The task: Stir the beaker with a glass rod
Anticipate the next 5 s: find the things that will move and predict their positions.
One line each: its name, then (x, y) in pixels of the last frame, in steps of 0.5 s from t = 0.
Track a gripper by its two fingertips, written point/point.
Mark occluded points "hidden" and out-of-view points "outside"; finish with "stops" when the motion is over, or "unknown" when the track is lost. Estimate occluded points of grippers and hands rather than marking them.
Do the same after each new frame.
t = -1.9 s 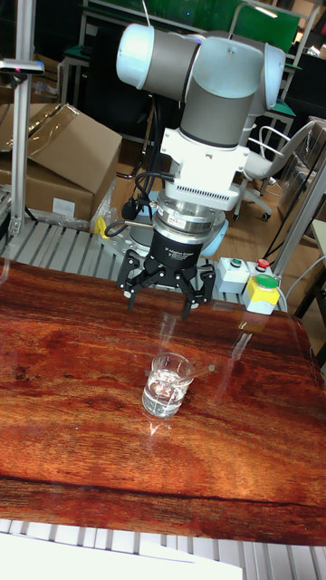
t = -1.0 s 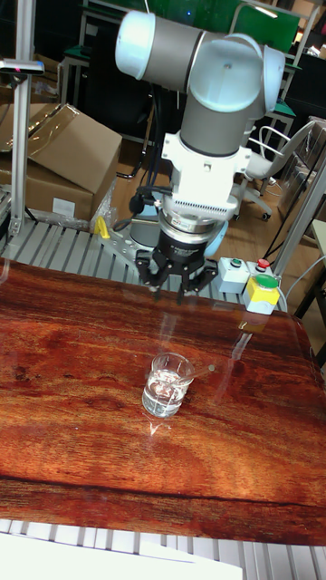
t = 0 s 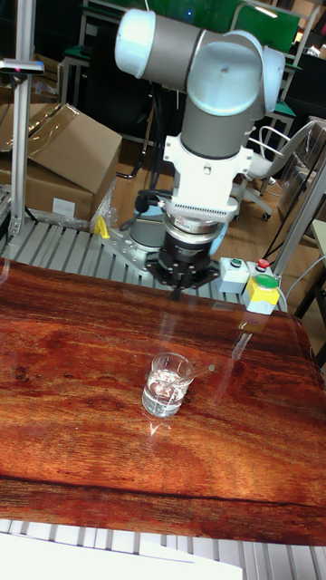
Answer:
black two-finger gripper: (174, 300)/(178, 300) (174, 301)/(178, 302) (173, 302)/(178, 303) (174, 306)/(178, 306) (183, 318)/(188, 318) (188, 326)/(194, 327) (177, 334)/(194, 335) (172, 339)/(191, 340) (171, 342)/(188, 342) (174, 342)/(190, 343) (176, 346)/(192, 347)

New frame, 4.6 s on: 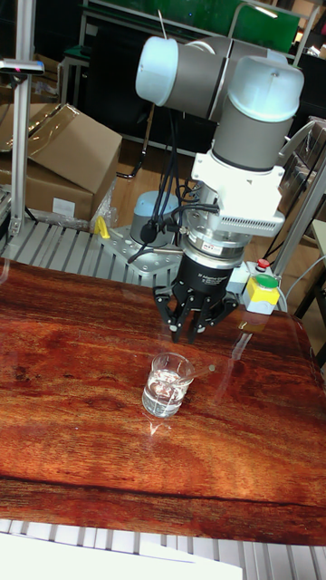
black two-finger gripper: (175, 342)/(191, 343) (176, 347)/(193, 347) (177, 351)/(195, 352) (177, 360)/(194, 361) (177, 368)/(194, 368) (179, 374)/(197, 375) (181, 380)/(199, 380) (180, 382)/(198, 383) (181, 384)/(198, 384) (184, 385)/(196, 385) (186, 382)/(195, 382)

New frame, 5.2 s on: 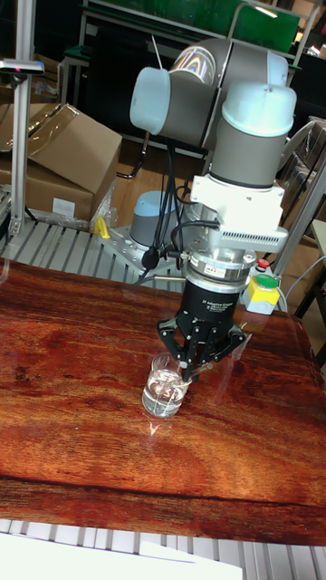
glass stirring rod: (183, 379) (184, 373) (185, 366) (187, 365) (189, 364) (191, 363) (191, 361) (192, 359) (194, 358) (196, 357) (198, 357)
black two-finger gripper: (186, 381)/(195, 381) (186, 375)/(196, 375) (187, 368)/(197, 368) (188, 368)/(198, 368) (190, 368)/(200, 368) (191, 367)/(201, 367) (192, 363)/(202, 363) (194, 359)/(203, 359) (196, 357)/(206, 357) (198, 356)/(208, 356) (200, 356)/(210, 356)

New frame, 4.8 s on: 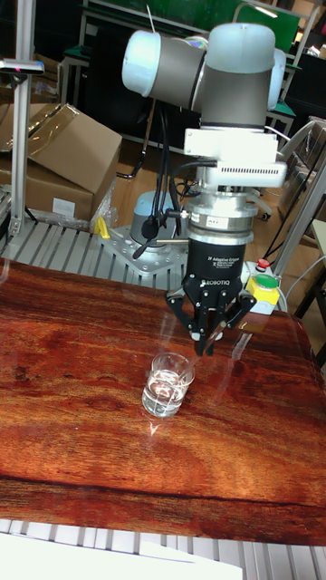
glass stirring rod: (197, 357) (199, 358) (200, 358) (202, 359) (198, 360) (193, 361) (192, 360) (195, 356) (195, 352) (185, 350) (180, 356)
black two-finger gripper: (200, 355)/(210, 355) (201, 357)/(211, 356) (203, 358)/(213, 358) (205, 359)/(214, 359) (200, 360)/(210, 360) (194, 361)/(204, 361) (192, 360)/(202, 360) (196, 356)/(206, 356) (195, 352)/(205, 352) (185, 349)/(194, 349) (180, 355)/(190, 355)

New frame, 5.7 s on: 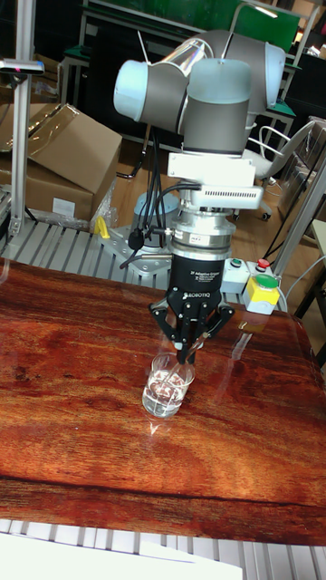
glass stirring rod: (181, 363) (180, 364) (178, 366) (178, 369) (184, 372) (192, 377) (198, 378) (206, 374) (213, 368) (215, 360) (211, 354)
black two-finger gripper: (182, 364)/(191, 363) (180, 366)/(190, 365) (179, 368)/(188, 368) (179, 371)/(188, 371) (179, 371)/(189, 371) (178, 371)/(190, 371) (178, 369)/(189, 369) (175, 360)/(183, 360) (172, 349)/(177, 349) (164, 325)/(169, 326) (161, 322)/(166, 323)

